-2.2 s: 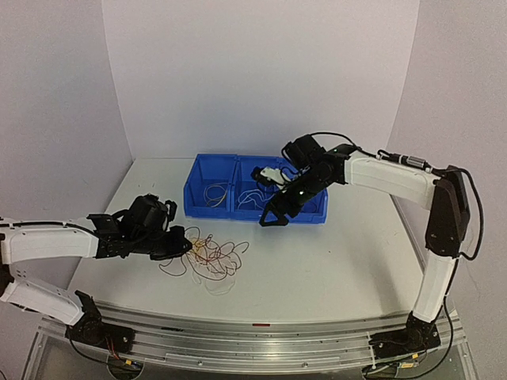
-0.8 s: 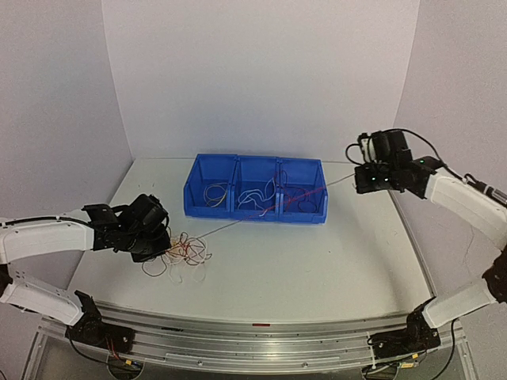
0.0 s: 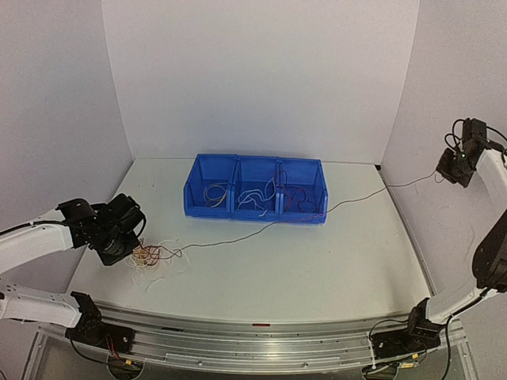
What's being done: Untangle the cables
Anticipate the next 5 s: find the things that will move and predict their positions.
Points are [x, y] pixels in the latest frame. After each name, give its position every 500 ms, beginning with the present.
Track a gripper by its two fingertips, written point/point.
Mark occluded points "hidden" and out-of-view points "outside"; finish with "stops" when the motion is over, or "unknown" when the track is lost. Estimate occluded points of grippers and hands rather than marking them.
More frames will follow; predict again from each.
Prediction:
red cable: [285, 220] [275, 234] [272, 250] [273, 255] [273, 256] [272, 257] [269, 258] [266, 256] [301, 240] [342, 231] [371, 215]
white cable: [160, 258] [164, 254] [191, 250] [209, 239] [216, 226] [211, 221] [205, 219] [205, 223] [199, 233] [200, 248] [211, 252]
red cable: [149, 254] [158, 244] [186, 230] [203, 212] [208, 200] [204, 193] [199, 187] [195, 185] [176, 223] [168, 245] [168, 250]
yellow cable: [141, 255] [153, 246] [184, 232] [200, 216] [204, 202] [200, 196] [194, 192] [191, 190] [174, 229] [161, 248] [157, 251]
white cable: [144, 268] [153, 256] [182, 242] [197, 225] [198, 210] [194, 204] [189, 201] [185, 200] [172, 237] [157, 256] [153, 261]
robot's left gripper: [126, 248]/[126, 248] [112, 252]/[112, 252] [173, 218]/[173, 218] [192, 202]/[192, 201] [187, 180]/[187, 180] [184, 174]/[184, 174] [178, 172]/[178, 172] [171, 164]/[171, 164] [150, 210]/[151, 209] [140, 242]/[140, 242] [144, 243]/[145, 242]
robot's right gripper: [444, 174]/[444, 174] [445, 171]/[445, 171] [365, 224]/[373, 226] [312, 254]/[327, 231] [251, 263]/[253, 241] [229, 271]/[230, 249] [220, 258]/[224, 237] [220, 248]/[220, 247] [290, 207]/[290, 207] [383, 187]/[383, 187] [399, 154]/[399, 154]

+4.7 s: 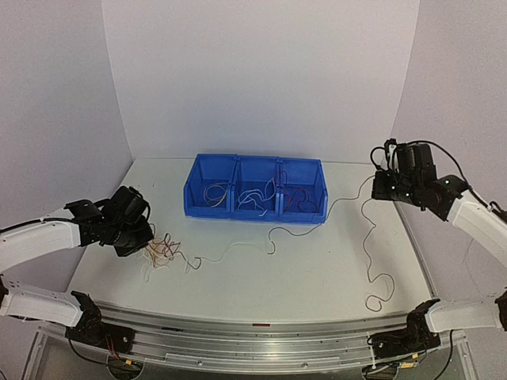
red cable: [355, 230] [379, 207] [399, 202] [409, 198] [404, 198] [360, 201] [330, 179] [314, 141] [312, 134] [301, 153] [302, 168]
white cable: [201, 254] [215, 251] [211, 255] [204, 249] [179, 250] [189, 250] [198, 253] stops
red cable: [167, 249] [168, 250] [150, 255] [147, 253] [157, 247] [177, 246] [185, 248] [184, 248] [183, 248] [184, 248] [179, 248]
yellow cable: [157, 251] [157, 252] [143, 256] [140, 255] [153, 247] [171, 245] [179, 246] [179, 246] [178, 246] [179, 246] [173, 247]
white cable: [152, 260] [153, 262] [141, 268] [139, 267] [151, 261] [168, 257] [175, 260] [174, 260] [173, 260] [173, 260] [168, 261]
robot's left gripper: [145, 240]/[145, 239] [137, 247]/[138, 247] [122, 255]/[123, 255] [116, 255]/[116, 255] [127, 255]/[128, 255] [156, 243]/[156, 243] [163, 244]/[163, 244] [161, 244]/[162, 244] [160, 245]/[160, 245] [159, 248]/[162, 246] [145, 238]/[169, 225]
robot's right gripper: [376, 183]/[376, 183] [420, 147]/[420, 147] [462, 149]/[462, 149] [479, 150]/[479, 150] [454, 150]/[454, 150] [382, 151]/[382, 151] [344, 117]/[344, 117] [335, 62]/[335, 62] [324, 57]/[324, 57] [314, 88]/[314, 88] [315, 118]/[315, 118]

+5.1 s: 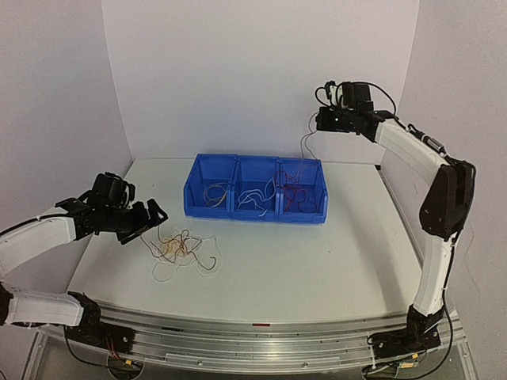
red cable: [303, 170] [302, 177] [300, 193] [300, 197] [300, 196] [300, 196] [299, 197] [299, 198] stops
robot's left gripper: [141, 231]/[166, 217] [135, 225]/[161, 211] [136, 227]/[162, 213] [137, 232]/[162, 217] [136, 233]/[162, 219] [138, 236]/[164, 222] [139, 240]/[164, 226] stops
robot's right gripper: [317, 120]/[317, 120] [312, 133]/[312, 133] [301, 170]/[301, 170] [297, 184]/[307, 181] [302, 177]/[315, 171] [302, 170]/[302, 170] [305, 183]/[305, 183] [306, 189]/[306, 189] [301, 186]/[310, 183] [299, 190]/[311, 181] [297, 204]/[302, 191]

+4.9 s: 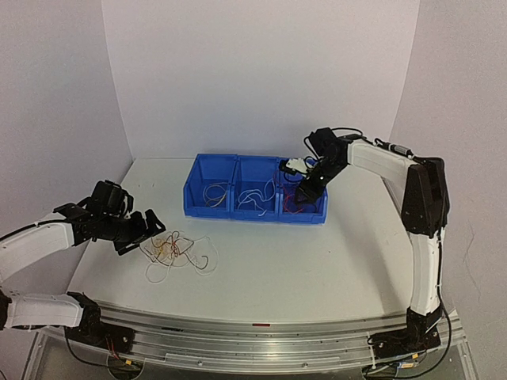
white cable: [194, 255] [194, 255] [194, 255] [194, 255] [194, 255] [194, 255] [194, 255] [194, 255] [194, 255] [194, 255] [208, 255]
robot's left gripper: [139, 243]/[164, 228] [139, 243]/[163, 228] [139, 246]/[164, 232] [140, 244]/[164, 229] [141, 244]/[165, 229] [140, 244]/[165, 229] [140, 245]/[164, 230] [141, 246]/[165, 231] [136, 250]/[161, 235] [140, 248]/[166, 234] [156, 241]/[159, 240]
robot's right gripper: [296, 203]/[302, 191] [305, 212]/[307, 199] [299, 183]/[306, 175] [298, 221]/[309, 218] [294, 220]/[302, 218] [297, 211]/[297, 211] [299, 162]/[299, 162] [294, 190]/[304, 187] [249, 195]/[269, 185] [209, 248]/[225, 241] [246, 247]/[246, 247]

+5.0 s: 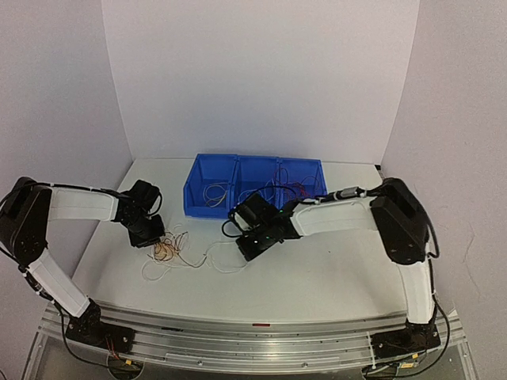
white cable: [208, 255] [285, 232] [380, 210] [353, 189] [296, 160] [265, 149] [258, 166] [250, 188] [255, 190] [253, 194] [253, 194]
red cable: [173, 250] [145, 250] [144, 245] [164, 245] [179, 251] [180, 256] [180, 256] [180, 256] [181, 255] stops
yellow cable: [164, 250] [138, 251] [133, 248] [155, 246] [171, 251] [173, 256] stops
white cable: [159, 262] [137, 260] [130, 259] [148, 258] [160, 263] [162, 266] stops
robot's left gripper: [156, 241]/[159, 240] [126, 242]/[127, 242] [113, 240]/[114, 239] [146, 233]/[146, 233] [163, 241]/[164, 241] [164, 245]/[165, 244] [164, 246]/[165, 245] [165, 246]/[166, 246] [164, 243]/[165, 243] stops
robot's right gripper: [246, 247]/[246, 247] [403, 179]/[403, 179] [447, 161]/[447, 161] [389, 110]/[389, 110] [316, 65]/[316, 65] [285, 53]/[285, 53] [270, 72]/[270, 72] [248, 164]/[248, 164] [264, 165]/[264, 165] [250, 183]/[255, 178] [239, 184]/[257, 170]

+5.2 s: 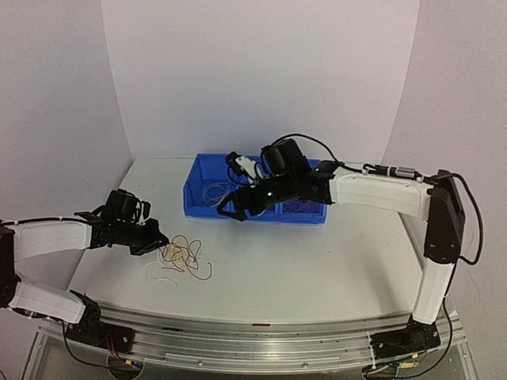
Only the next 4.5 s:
red cable: [185, 256] [195, 251] [207, 244] [251, 229] [311, 236] [345, 242] [347, 236] [335, 243] [318, 254] [317, 252]
yellow cable: [175, 254] [178, 252] [174, 250] [176, 236] [205, 242] [232, 251] [241, 251] [241, 251] [243, 244] [250, 227]
white cable: [165, 265] [167, 265] [167, 264] [170, 249] [183, 252] [198, 260] [208, 261] [207, 262] [215, 260] [232, 255]
robot's left gripper: [167, 241]/[167, 241] [171, 240]/[172, 240] [171, 237]/[172, 237] [156, 235]/[157, 234] [129, 237]/[133, 233] [129, 247]/[153, 231] [215, 244]/[242, 255] [230, 254]/[241, 265] [234, 255]/[234, 255] [241, 232]/[242, 232]
robot's right gripper: [220, 209]/[238, 199] [204, 243]/[222, 244] [204, 253]/[204, 253] [342, 212]/[342, 212] [421, 214]/[421, 214] [426, 195]/[426, 195] [411, 181]/[411, 181] [395, 192]/[396, 192] [347, 228]/[369, 223] [265, 275]/[280, 261]

